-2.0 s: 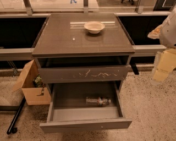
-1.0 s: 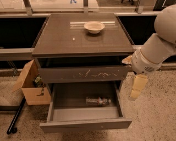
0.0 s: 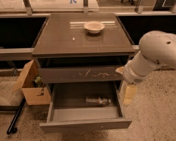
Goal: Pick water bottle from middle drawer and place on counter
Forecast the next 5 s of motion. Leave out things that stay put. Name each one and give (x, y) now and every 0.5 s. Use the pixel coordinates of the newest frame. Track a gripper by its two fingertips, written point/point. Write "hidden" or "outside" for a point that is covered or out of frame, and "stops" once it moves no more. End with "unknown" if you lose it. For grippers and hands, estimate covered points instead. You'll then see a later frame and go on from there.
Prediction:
robot gripper: (126, 106)/(116, 71) (119, 111)/(111, 78) (113, 116)/(106, 84) (111, 117)/(104, 88) (108, 115)/(103, 89) (107, 113)/(104, 89) (105, 112)/(103, 88) (104, 112)/(102, 91) (102, 112)/(101, 93) (101, 108)/(100, 97) (100, 107)/(100, 98)

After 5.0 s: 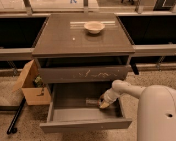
clear plastic water bottle: (97, 102) (100, 99) (103, 97) (104, 92) (106, 86) (107, 78) (109, 63) (107, 59) (103, 51) (99, 43) (95, 34)
robot gripper: (100, 107)/(100, 98) (104, 105)/(103, 95) (107, 103)/(106, 92) (109, 98)/(108, 86) (111, 92)/(109, 81) (113, 84)/(111, 72) (115, 69)/(112, 56) (112, 64)/(109, 51) (108, 57)/(106, 44) (105, 49)/(103, 36) (101, 41)/(99, 27)

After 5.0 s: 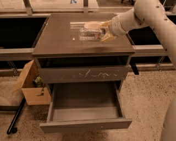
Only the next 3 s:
clear plastic water bottle: (95, 34) (93, 34) (93, 36) (93, 37) (93, 39) stops
robot gripper: (101, 41)/(99, 27) (99, 40)/(97, 27) (98, 42)/(97, 29) (98, 43)/(97, 31) (98, 45)/(97, 34) (100, 49)/(98, 30) (105, 49)/(102, 21)

